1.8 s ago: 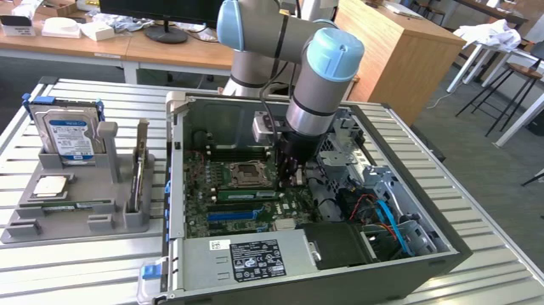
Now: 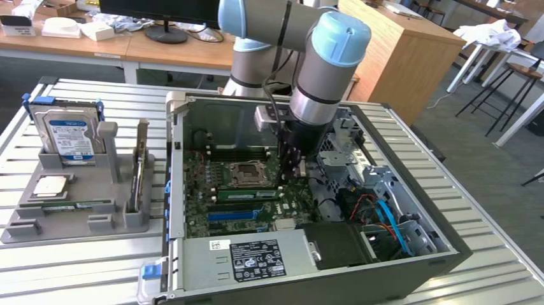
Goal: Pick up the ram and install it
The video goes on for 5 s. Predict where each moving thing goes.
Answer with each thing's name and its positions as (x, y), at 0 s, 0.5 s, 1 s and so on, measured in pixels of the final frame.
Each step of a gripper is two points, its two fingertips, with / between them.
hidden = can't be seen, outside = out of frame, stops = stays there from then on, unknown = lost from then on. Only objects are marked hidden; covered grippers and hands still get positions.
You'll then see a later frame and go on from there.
gripper: (280, 182)/(280, 182) (281, 181)/(281, 181) (279, 181)/(279, 181) (271, 181)/(271, 181) (263, 181)/(263, 182) (257, 182)/(257, 182) (253, 182)/(253, 182) (249, 182)/(249, 182) (248, 182)/(248, 182) (245, 182)/(246, 182) (242, 182)/(242, 182)

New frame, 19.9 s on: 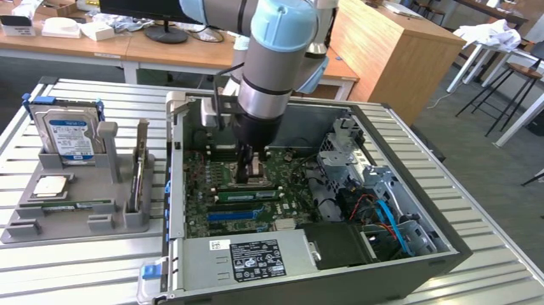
gripper: (240, 181)/(240, 181) (242, 175)/(242, 175) (243, 168)/(243, 168) (245, 162)/(245, 162) (246, 155)/(246, 155) (247, 150)/(247, 150) (248, 146)/(248, 146) (248, 145)/(248, 145) (250, 145)/(250, 145) (257, 145)/(257, 145) (265, 145)/(265, 145)

